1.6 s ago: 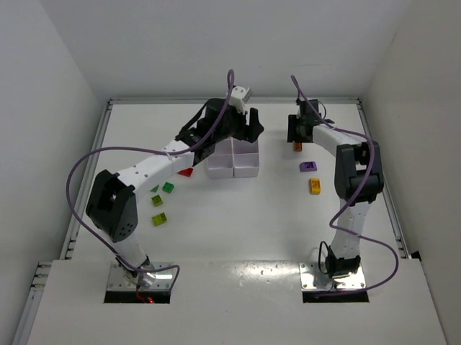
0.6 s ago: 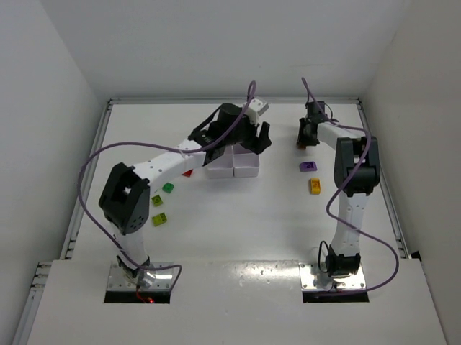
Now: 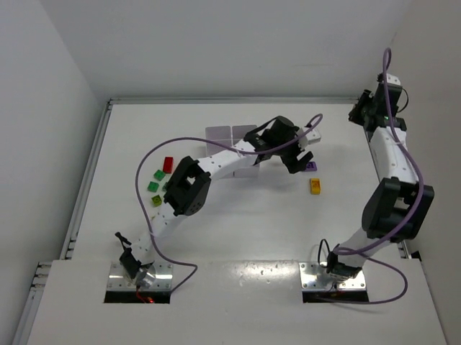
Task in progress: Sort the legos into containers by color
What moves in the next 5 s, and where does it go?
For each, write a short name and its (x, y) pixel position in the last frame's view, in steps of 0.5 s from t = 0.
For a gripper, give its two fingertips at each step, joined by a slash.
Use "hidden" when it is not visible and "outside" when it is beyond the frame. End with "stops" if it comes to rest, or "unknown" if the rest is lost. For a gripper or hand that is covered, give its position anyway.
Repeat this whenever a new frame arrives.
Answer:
orange-brown lego brick: hidden hidden (376, 126) (377, 130) (371, 132) (365, 133) (351, 130) (319, 111) (318, 110) (313, 109) (281, 110)
purple lego brick: (308, 167) (308, 167) (308, 167) (308, 168) (300, 171) (292, 175) (288, 162) (253, 140) (253, 142) hidden hidden
robot's left gripper: (298, 151)/(305, 168) (298, 163)/(305, 180) (304, 156)/(313, 174) (304, 158)/(312, 172) (302, 162)/(308, 173) (301, 169)/(304, 175) (282, 159)/(286, 166) (246, 142)/(251, 147) (244, 144)/(249, 149) (238, 144)/(250, 154) (230, 127)/(243, 136)
robot's right gripper: (352, 114)/(358, 117) (364, 126)/(371, 129) (372, 130)/(379, 134) (376, 133)/(382, 137) (375, 133)/(381, 138) (376, 134)/(382, 138) (348, 131)/(354, 134) (317, 112)/(323, 113) (317, 111)/(323, 112) (315, 110)/(320, 111) (276, 112)/(281, 110)

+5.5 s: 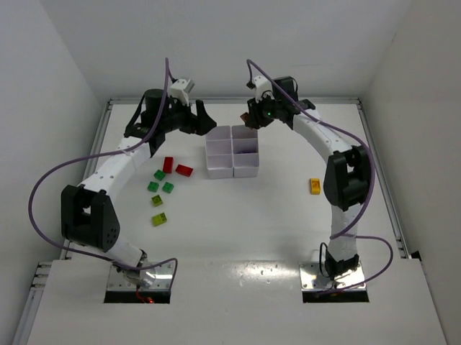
orange-brown lego brick: (246, 119) (244, 126) (246, 134) hidden hidden hidden hidden hidden hidden hidden hidden
yellow lego brick: (315, 186) (315, 186) (315, 186) (315, 186) (315, 186) (315, 186) (313, 186) (282, 171) (251, 156) (244, 155) (242, 158)
robot's left gripper: (199, 118)/(215, 123) (197, 119)/(212, 123) (197, 119)/(213, 122) (199, 119)/(214, 123) (195, 126)/(212, 129) (184, 133)/(202, 136) (175, 134)/(194, 136) (169, 145)/(188, 146) (153, 140)/(174, 137) (151, 141)/(174, 138) (148, 146)/(173, 144)
robot's right gripper: (247, 123)/(252, 120) (246, 129)/(250, 124) (245, 132)/(255, 121) (275, 137)/(287, 130) (309, 197)/(324, 194) (310, 189)/(326, 187) (312, 186)/(317, 186) (277, 156)/(283, 155) (243, 151)/(250, 149) (244, 153)/(251, 151) (241, 154)/(251, 151)

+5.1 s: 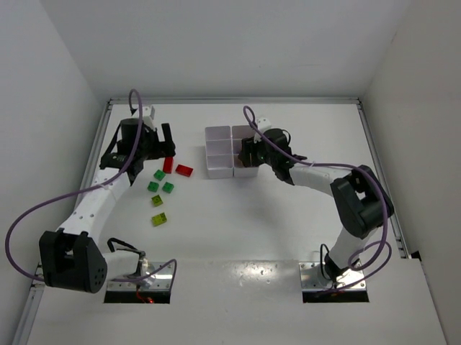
red lego brick: (168, 165) (168, 165) (168, 165) (167, 165) (145, 155) (141, 160) (145, 158) (150, 155) (155, 152) (158, 149) (162, 148)
red lego brick: (184, 170) (184, 170) (184, 170) (184, 170) (184, 170) (187, 172) (195, 160) (203, 146) (211, 133) (212, 134) hidden
robot's left gripper: (149, 147)/(173, 145) (153, 152)/(172, 152) (156, 160)/(172, 159) (161, 165)/(173, 165) (148, 158)/(155, 157) (138, 161)/(145, 159) (137, 159)/(144, 157) (143, 162)/(150, 160) (152, 156)/(159, 154) (158, 148)/(165, 147) (159, 148)/(166, 147)
robot's right gripper: (240, 156)/(253, 151) (221, 143)/(229, 135) (205, 154)/(212, 143) (200, 147)/(209, 130) (192, 167)/(198, 148) (186, 180)/(190, 161) (186, 177)/(191, 164) (184, 166)/(187, 160) (216, 133)/(218, 125) (220, 139)/(221, 132) (224, 135)/(227, 125)

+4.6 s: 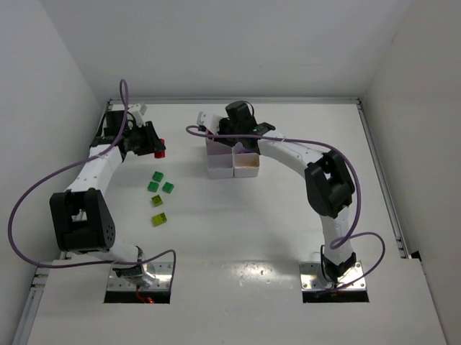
red lego brick: (159, 149) (163, 148) (200, 135) (219, 129) (222, 131) (221, 132) (216, 131) stops
robot's left gripper: (158, 148)/(165, 147) (161, 148)/(168, 147) (197, 132)/(204, 133) (216, 127)/(223, 128) (220, 126)/(228, 127) (212, 127)/(228, 129) (208, 118)/(227, 121) (165, 119)/(185, 118) (145, 126)/(164, 123) stops
robot's right gripper: (221, 137)/(223, 130) (223, 137)/(227, 124) (232, 126)/(246, 108) (261, 109)/(282, 97) (262, 112)/(283, 102) (263, 112)/(283, 102) (254, 125)/(272, 112) (229, 135)/(239, 125) (209, 133)/(223, 130) (209, 125)/(224, 122) (210, 129)/(223, 126)

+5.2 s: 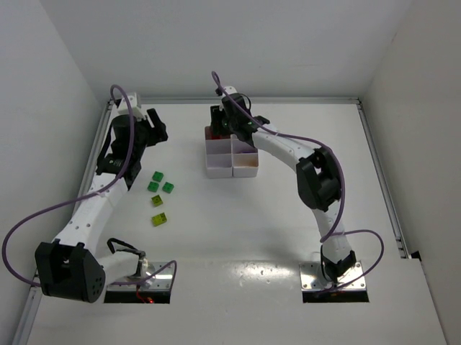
robot's left gripper: (144, 128)/(163, 124) (147, 129)/(165, 125) (150, 129)/(168, 126) (151, 130)/(169, 126) (152, 131)/(170, 128) (153, 132)/(171, 129) (150, 135)/(170, 133) (144, 171)/(156, 173) (152, 173)/(162, 175) (153, 179)/(163, 180) (155, 175)/(161, 176)
robot's right gripper: (212, 128)/(221, 126) (212, 128)/(219, 127) (215, 128)/(222, 126) (216, 125)/(223, 123) (216, 128)/(222, 125) (214, 129)/(222, 125) (208, 136)/(220, 126) (212, 161)/(219, 148) (217, 163)/(224, 150) stops

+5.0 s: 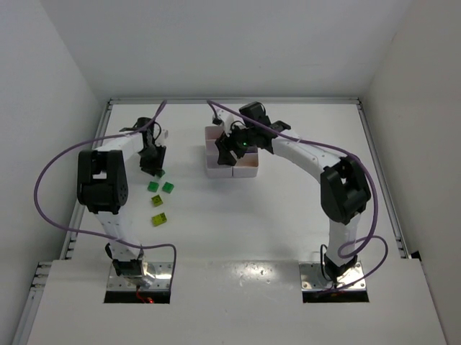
green square lego brick: (153, 186) (153, 186) (153, 186) (153, 186) (149, 181) (139, 163) (128, 155) (120, 158) (119, 161) (130, 161) (157, 156)
robot's left gripper: (155, 175)/(161, 176) (158, 175)/(160, 176) (155, 169)/(165, 170) (147, 180)/(161, 182) (149, 190)/(161, 191) (150, 184)/(157, 184) (124, 157)/(132, 155) (119, 163)/(126, 161) (117, 166)/(124, 164) (119, 171)/(127, 169) (154, 164)/(161, 164)
robot's right gripper: (219, 162)/(226, 150) (216, 162)/(224, 149) (216, 162)/(224, 149) (216, 162)/(224, 149) (217, 164)/(224, 151) (213, 168)/(220, 154) (172, 191)/(179, 175) (170, 188)/(180, 173) (165, 194)/(174, 180) (171, 186)/(175, 180) (194, 134)/(200, 128)

